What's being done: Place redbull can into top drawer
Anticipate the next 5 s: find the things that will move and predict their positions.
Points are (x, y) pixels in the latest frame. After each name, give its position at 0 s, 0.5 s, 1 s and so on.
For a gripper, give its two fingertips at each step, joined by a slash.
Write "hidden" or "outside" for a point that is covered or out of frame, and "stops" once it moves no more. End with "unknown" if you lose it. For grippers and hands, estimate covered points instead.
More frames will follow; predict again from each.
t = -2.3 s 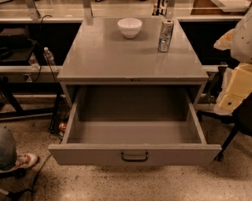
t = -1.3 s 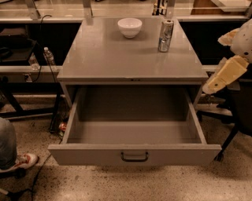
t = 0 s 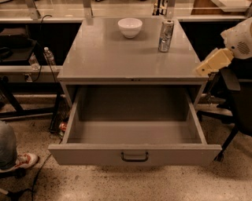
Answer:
robot gripper with yellow fingers: (196, 73)/(196, 69) (186, 62)/(187, 58) (181, 57)/(182, 54) (178, 56)/(179, 53) (174, 53)/(175, 50) (171, 47)/(172, 44) (167, 43)/(168, 40) (164, 41)/(165, 37) (160, 39)/(163, 36) (158, 38)/(161, 35) (157, 38)/(159, 35)

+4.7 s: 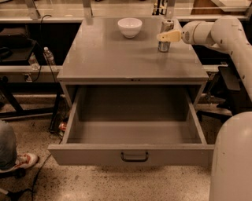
silver Red Bull can: (166, 36) (166, 36) (166, 36) (166, 36) (167, 35) (177, 32) (184, 29) (189, 38) (195, 46) (197, 56) (193, 67)
robot gripper with yellow fingers: (157, 38)/(160, 35) (156, 38)/(158, 34) (154, 38)/(156, 34) (155, 36)/(159, 31) (158, 34)/(163, 29) (168, 31)/(172, 25) (175, 28)/(178, 22) (180, 38)/(184, 31) (185, 48)/(189, 40) (187, 58)/(191, 49) (182, 70)/(186, 61)

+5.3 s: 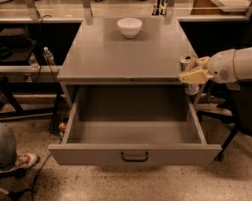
silver Red Bull can: (190, 75) (181, 92) (178, 98) (166, 105) (156, 110) (150, 114) (147, 117) (146, 118) (145, 119) stops
robot gripper with yellow fingers: (179, 77)/(183, 69) (171, 96)/(174, 87) (167, 102)/(171, 93) (157, 109)/(160, 101) (147, 115)/(150, 107) (141, 118)/(145, 110) (138, 121)/(142, 113) (137, 122)/(141, 114) (136, 122)/(140, 115) (136, 123)/(140, 115) (137, 124)/(141, 117)

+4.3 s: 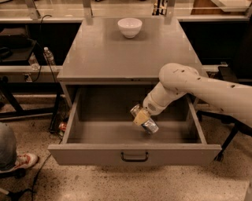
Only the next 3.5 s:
silver Red Bull can: (144, 119) (145, 120) (146, 121) (146, 121) (145, 122) (142, 123) (139, 122) (137, 121)
robot gripper with yellow fingers: (135, 123)/(139, 115) (136, 124)/(140, 116) (137, 124)/(141, 117) (137, 125)/(141, 117) (137, 126)/(140, 118) (138, 128)/(141, 119) (144, 126)/(145, 120) (148, 126)/(148, 121)

